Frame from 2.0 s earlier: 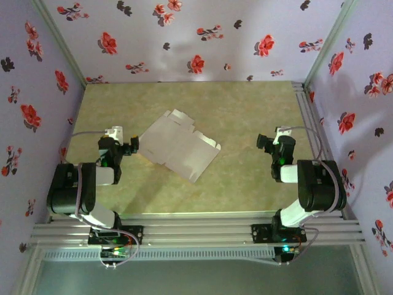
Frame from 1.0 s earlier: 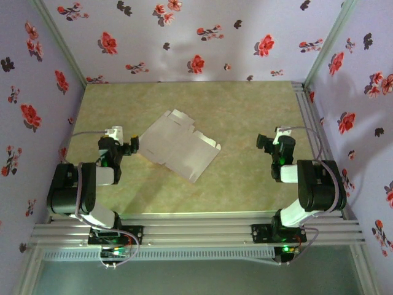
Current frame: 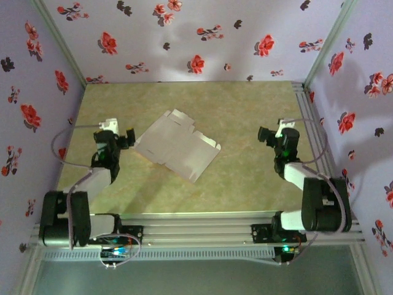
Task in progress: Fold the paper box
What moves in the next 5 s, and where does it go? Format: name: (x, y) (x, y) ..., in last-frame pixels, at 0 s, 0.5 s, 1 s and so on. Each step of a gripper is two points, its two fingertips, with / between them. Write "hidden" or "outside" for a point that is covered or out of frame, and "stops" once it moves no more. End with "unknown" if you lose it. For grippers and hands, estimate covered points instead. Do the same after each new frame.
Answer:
white and pink paper box: (177, 146) (177, 146) (177, 146) (177, 146) (177, 146) (178, 146) (185, 141) (198, 131) (207, 132) (212, 142) (214, 154)
robot's left gripper: (105, 131)/(128, 129) (111, 150)/(130, 137) (127, 162)/(136, 149) (137, 160)/(144, 151) (141, 157)/(146, 151) (143, 157)/(145, 155) (151, 133)/(151, 133) (169, 110)/(169, 110) (176, 111)/(176, 111) (187, 119)/(187, 119) (187, 123)/(187, 123)
robot's right gripper: (265, 128)/(286, 131) (266, 115)/(285, 124) (246, 132)/(264, 139) (237, 141)/(256, 147) (238, 141)/(256, 146) (239, 142)/(258, 147) (236, 141)/(255, 145) (226, 122)/(244, 117) (228, 115)/(243, 107) (227, 111)/(240, 104) (225, 123)/(237, 117)

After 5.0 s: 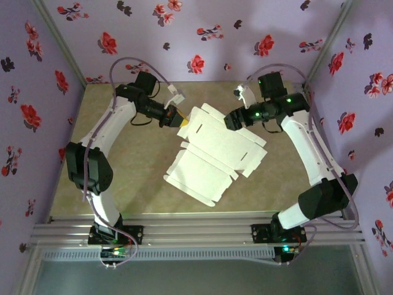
robot's left gripper: (187, 123)/(187, 123) (187, 123)/(187, 123) (189, 123)/(189, 123) (191, 122)/(191, 122) (192, 125)/(192, 125) (192, 126)/(192, 126) (192, 126)/(192, 126) (192, 127)/(192, 127) (192, 125)/(193, 125) (192, 109)/(196, 112) (199, 100)/(206, 101)
robot's right gripper: (225, 122)/(237, 116) (226, 127)/(233, 124) (231, 127)/(234, 126) (229, 132)/(230, 131) (226, 137)/(230, 134) (226, 137)/(231, 133) (225, 135)/(231, 131) (226, 132)/(229, 130) (228, 131)/(228, 130) (231, 134)/(231, 133) (233, 133)/(233, 132)

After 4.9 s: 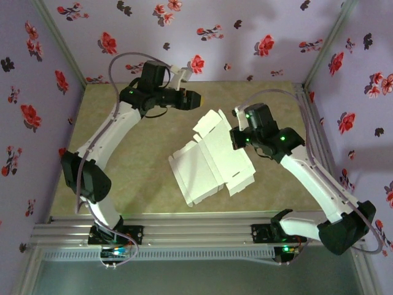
robot's left gripper: (197, 100)/(203, 101) (213, 99)/(220, 98) (220, 100)/(227, 99) (221, 106)/(228, 105) (223, 109)/(229, 108) (223, 110)/(229, 109) (222, 112)/(229, 111) (223, 113)/(228, 113) (225, 116)/(230, 116) (226, 120)/(231, 120) (224, 121)/(230, 122)

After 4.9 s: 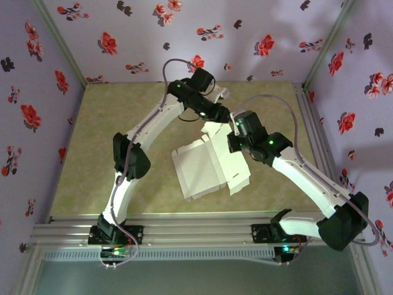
white and pink paper box: (212, 159) (212, 167) (212, 172) (211, 173) (210, 171) (210, 169) stops
robot's left gripper: (224, 121)/(230, 122) (222, 126)/(228, 127) (213, 130)/(219, 130) (209, 131)/(214, 131) (205, 130)/(211, 130) (197, 127)/(203, 126) (186, 131)/(192, 132) (190, 126)/(196, 129) (195, 131)/(199, 134) (195, 133)/(199, 136) (196, 128)/(200, 131)
robot's right gripper: (233, 136)/(233, 136) (231, 142)/(231, 142) (225, 142)/(225, 142) (221, 144)/(221, 144) stops

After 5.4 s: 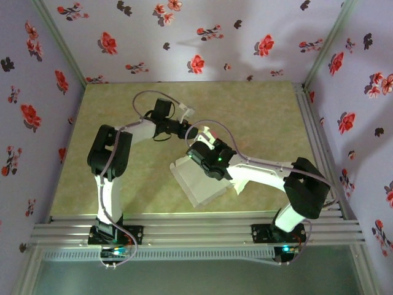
white and pink paper box: (209, 168) (209, 168) (207, 170) (206, 171) (207, 176) (204, 178) (204, 178) (205, 181) (204, 175) (203, 167) (201, 164)
robot's left gripper: (198, 131)/(201, 133) (199, 135)/(200, 135) (199, 136)/(199, 136) (199, 136)/(199, 136) (197, 141)/(197, 141) (193, 144)/(193, 144) (191, 146)/(191, 146) (191, 151)/(191, 151) (191, 145)/(191, 145) (192, 132)/(192, 132) (187, 133)/(188, 134)
robot's right gripper: (220, 144)/(221, 144) (221, 144)/(221, 144) (221, 146)/(222, 146) (222, 146)/(222, 145) (221, 146)/(221, 146) (217, 146)/(217, 146) (215, 147)/(215, 147) (215, 148)/(215, 148) (215, 145)/(215, 145) (216, 137)/(216, 137) (211, 135)/(211, 135)

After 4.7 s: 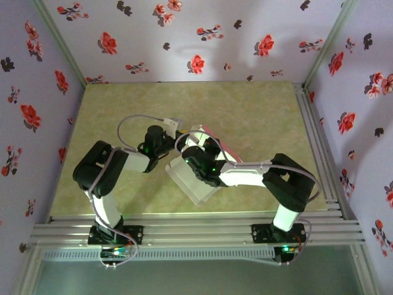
white and pink paper box: (202, 164) (200, 164) (201, 165) (204, 168) (208, 169) (211, 168) (212, 168) (210, 170) (201, 171) (195, 171) (191, 171)
robot's left gripper: (191, 133)/(191, 133) (187, 132)/(187, 132) (185, 136)/(185, 136) (183, 139)/(183, 139) (185, 140)/(185, 140) stops
robot's right gripper: (215, 137)/(215, 137) (210, 134)/(210, 134) (208, 137)/(208, 137) (210, 143)/(211, 140) (204, 144)/(211, 136) (214, 126)/(224, 122) (213, 132)/(222, 132) (210, 137)/(215, 138) (205, 142)/(211, 143) (202, 146)/(207, 145) (200, 148)/(206, 147)

